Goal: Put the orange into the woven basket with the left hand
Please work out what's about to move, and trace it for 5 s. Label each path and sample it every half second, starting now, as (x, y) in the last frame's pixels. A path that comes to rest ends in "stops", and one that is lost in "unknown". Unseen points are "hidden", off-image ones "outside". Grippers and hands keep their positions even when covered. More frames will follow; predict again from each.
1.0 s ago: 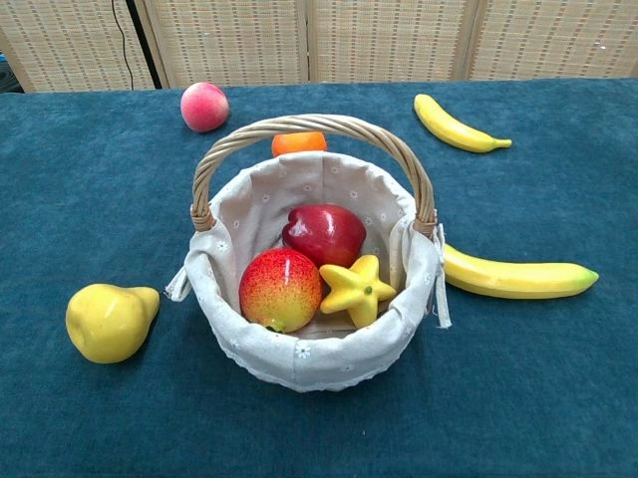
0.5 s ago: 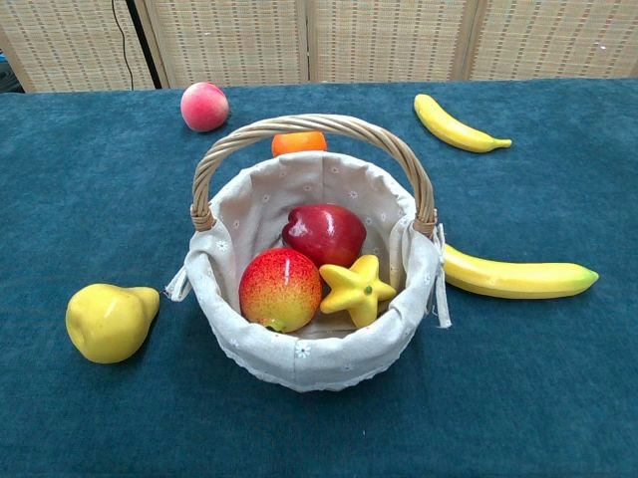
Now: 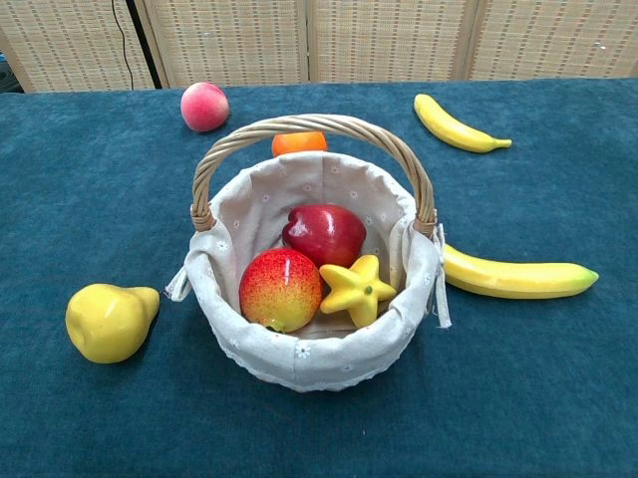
orange: (299, 148) (299, 148) (299, 148) (299, 148) (299, 148) (294, 147) (295, 124) (320, 75) (226, 34) (299, 72) (322, 61)
robot's left hand: outside (41, 108) (154, 122) (233, 131) (276, 143) (295, 153) (277, 121) (304, 83) (210, 39) (282, 85) (313, 74)

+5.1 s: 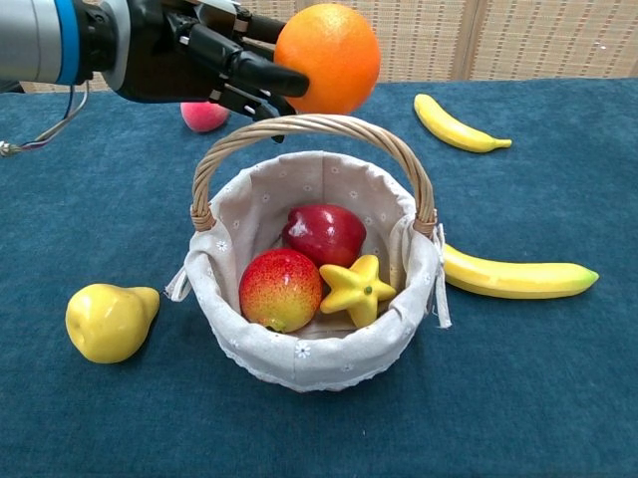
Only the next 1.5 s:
orange: (327, 59) (295, 100) (289, 176) (276, 210)
robot's left hand: (304, 76) (278, 82) (284, 103) (158, 24)

